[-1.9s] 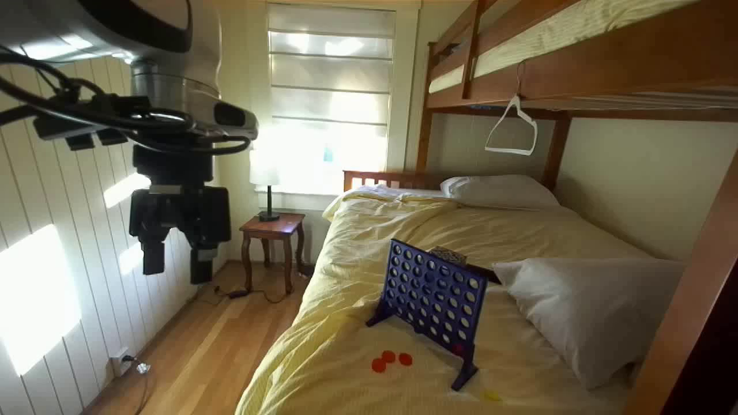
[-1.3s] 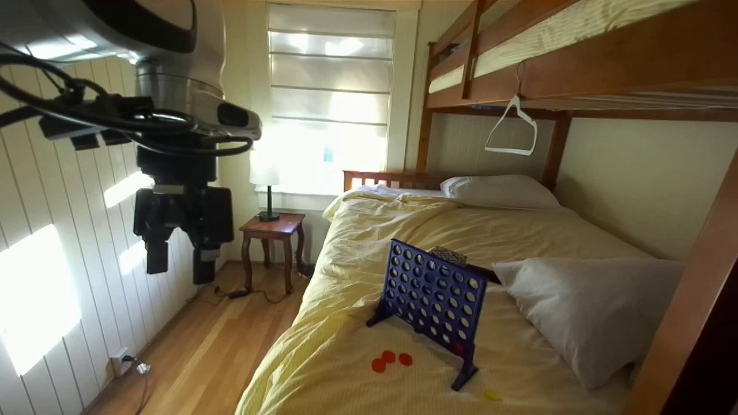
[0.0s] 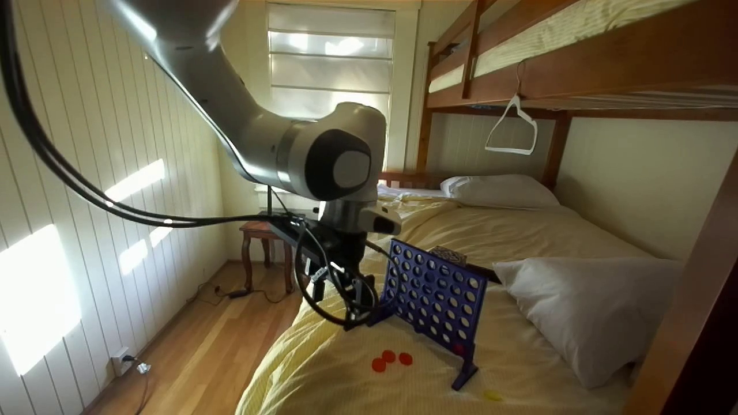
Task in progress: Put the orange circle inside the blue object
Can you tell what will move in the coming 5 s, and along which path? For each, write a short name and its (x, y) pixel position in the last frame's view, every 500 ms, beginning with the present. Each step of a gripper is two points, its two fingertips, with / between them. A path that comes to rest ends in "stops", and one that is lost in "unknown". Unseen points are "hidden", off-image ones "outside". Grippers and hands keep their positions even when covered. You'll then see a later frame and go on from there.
gripper: (350, 327)/(320, 303) (356, 327)/(327, 302) (372, 338)/(344, 314) (385, 348)/(358, 325) (380, 352)/(358, 331) (385, 364)/(364, 347) (387, 374)/(371, 361) (391, 372)/(373, 359) (387, 369)/(371, 358) (388, 369)/(372, 357) (385, 367)/(377, 363)

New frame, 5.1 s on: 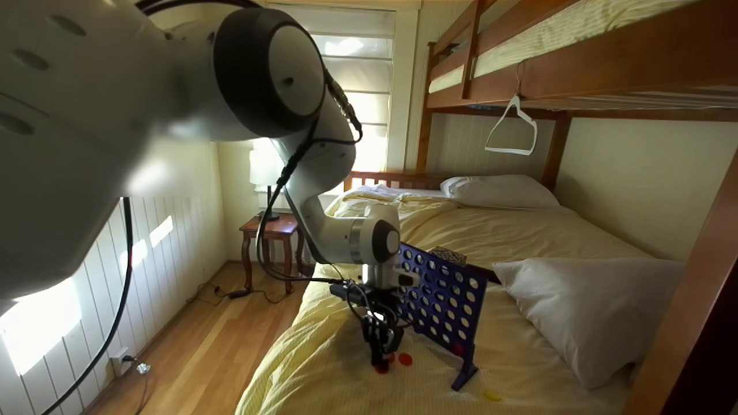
gripper: (385, 368)/(378, 364) (384, 370)/(383, 369) (385, 368)/(385, 368) (387, 360)/(386, 360) (383, 364)/(379, 361) (389, 367)/(373, 358) (395, 370)/(372, 358) (398, 374)/(373, 364) stops

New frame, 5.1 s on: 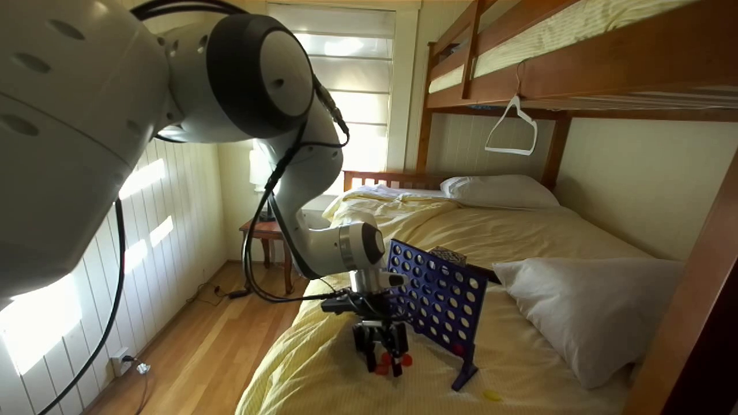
gripper: (399, 374)/(376, 371) (391, 375)/(381, 373) (393, 375)/(381, 374) (403, 375)/(380, 372) (402, 375)/(380, 372) (398, 374)/(381, 371) (396, 369)/(383, 367) (393, 369)/(386, 368) (391, 371)/(389, 370) (391, 366)/(388, 365) (384, 355)/(382, 354)

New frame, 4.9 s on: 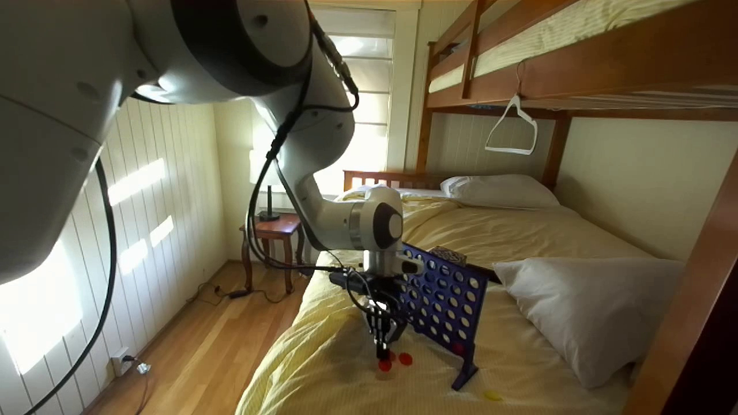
orange-red disc: (385, 364) (380, 347) (389, 324) (416, 304) (428, 297) (452, 282) (464, 271) (475, 265) stops
gripper: (385, 359)/(383, 358) (380, 342)/(379, 340) (390, 319)/(389, 317) (417, 299)/(417, 296) (424, 294)/(424, 291) (454, 277)/(455, 274) (471, 262)/(472, 259) (479, 260)/(480, 257) (480, 263)/(481, 260) stops

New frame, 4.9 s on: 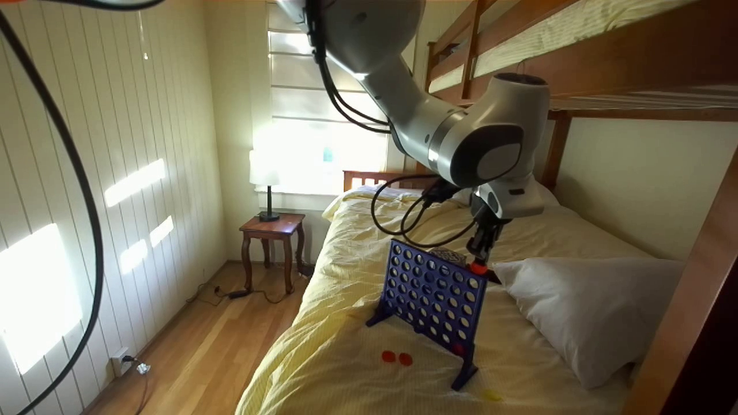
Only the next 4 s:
orange-red disc: (477, 269) (477, 270) (477, 271) (476, 275) (468, 304) (460, 337) stops
gripper: (481, 264)/(483, 262) (482, 265)/(484, 262) (480, 265)/(482, 262) (479, 268)/(481, 266) (475, 271)/(482, 262) (467, 275)/(480, 253) (452, 293)/(453, 265) (443, 306)/(428, 278) (438, 312)/(407, 290)

